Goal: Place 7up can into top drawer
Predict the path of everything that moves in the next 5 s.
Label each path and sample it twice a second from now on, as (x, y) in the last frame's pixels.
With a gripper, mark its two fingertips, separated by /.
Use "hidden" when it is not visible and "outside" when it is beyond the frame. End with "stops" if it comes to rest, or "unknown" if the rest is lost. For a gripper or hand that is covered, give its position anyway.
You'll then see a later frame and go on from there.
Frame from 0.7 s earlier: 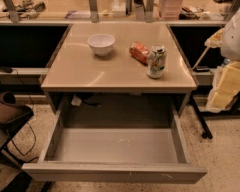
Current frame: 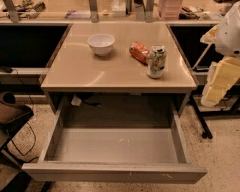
silver and green 7up can: (157, 62) (157, 62) (157, 62) (157, 62) (157, 62) (157, 62) (157, 62) (157, 62) (157, 62) (157, 62) (161, 64)
robot gripper: (207, 103)/(201, 40) (197, 96)/(193, 41) (187, 88)/(185, 43) (177, 81)/(176, 43) (168, 75)/(164, 43) (163, 70)/(157, 42) (162, 70)/(159, 42) (160, 68)/(157, 44) (156, 65)/(155, 47) (154, 62)/(155, 49) (159, 65)/(159, 50)

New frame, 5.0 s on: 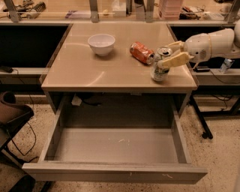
silver and green 7up can: (161, 64) (175, 54) (182, 56) (182, 63) (163, 82) (140, 106) (126, 124) (124, 134) (123, 138) (123, 139) (123, 137)
robot gripper: (159, 65)/(159, 50) (170, 58)/(172, 37) (176, 61)/(179, 38) (175, 69)/(179, 47) (156, 89)/(160, 68) (134, 114)/(137, 94) (121, 133)/(122, 112) (120, 142)/(119, 123) (120, 146)/(119, 127) (119, 146)/(118, 128) (119, 143)/(117, 126)

